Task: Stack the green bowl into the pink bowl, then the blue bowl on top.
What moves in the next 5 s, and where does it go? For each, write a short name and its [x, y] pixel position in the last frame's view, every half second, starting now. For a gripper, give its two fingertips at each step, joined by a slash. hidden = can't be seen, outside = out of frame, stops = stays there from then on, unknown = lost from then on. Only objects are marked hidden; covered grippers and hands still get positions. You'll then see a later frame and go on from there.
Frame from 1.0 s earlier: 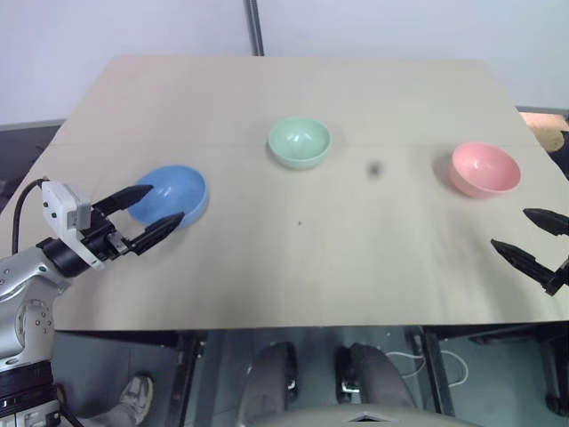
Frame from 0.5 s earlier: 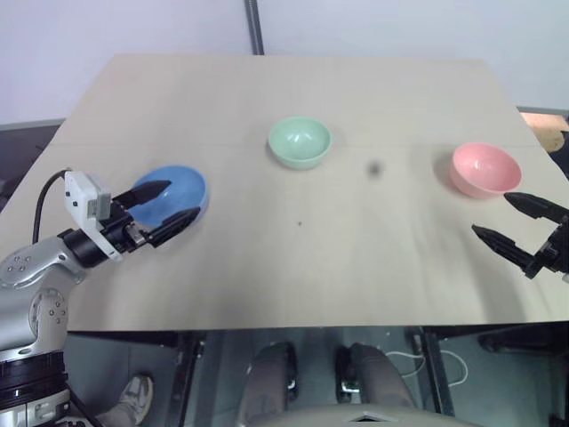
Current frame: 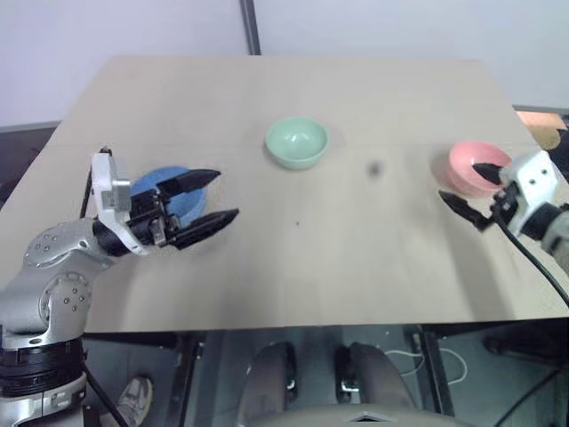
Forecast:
pink bowl: [484, 170] [499, 168] [405, 163] [340, 199] [332, 202] stops
green bowl: [298, 142] [298, 142] [298, 142] [298, 142] [298, 142] [297, 136] [296, 121] [298, 124] [329, 198] [334, 199] [334, 199]
blue bowl: [168, 197] [168, 197] [168, 197] [168, 197] [168, 197] [168, 197] [168, 197] [168, 197] [168, 197] [168, 197] [177, 190]
left gripper: [221, 173]/[239, 211] [246, 170]/[256, 217] [244, 174]/[257, 218] [238, 185]/[252, 226] [225, 187]/[243, 223] [212, 186]/[235, 217] [210, 190]/[235, 222] [214, 188]/[240, 219] [226, 180]/[248, 212] [188, 197]/[219, 219] [194, 207]/[212, 216]
right gripper: [472, 165]/[438, 190] [472, 177]/[463, 186] [392, 182]/[380, 191] [337, 202]/[325, 225] [316, 165]/[305, 196] [295, 141]/[286, 155] [292, 137]/[286, 148] [299, 141]/[292, 160] [339, 183]/[330, 230] [362, 188]/[347, 235] [370, 189]/[354, 236]

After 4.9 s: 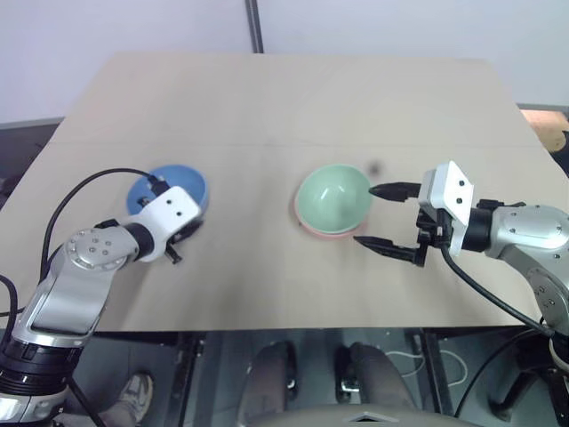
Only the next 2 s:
blue bowl: [168, 197] [215, 164] [295, 177] [333, 193] [331, 191]
left gripper: [185, 211]/[204, 221] [231, 189]/[245, 197] [304, 188]/[307, 209] [294, 172]/[304, 208] [255, 165]/[276, 204]
right gripper: [368, 190]/[353, 238] [378, 185]/[359, 231] [406, 172]/[381, 214] [425, 181]/[398, 217] [428, 197]/[404, 230]

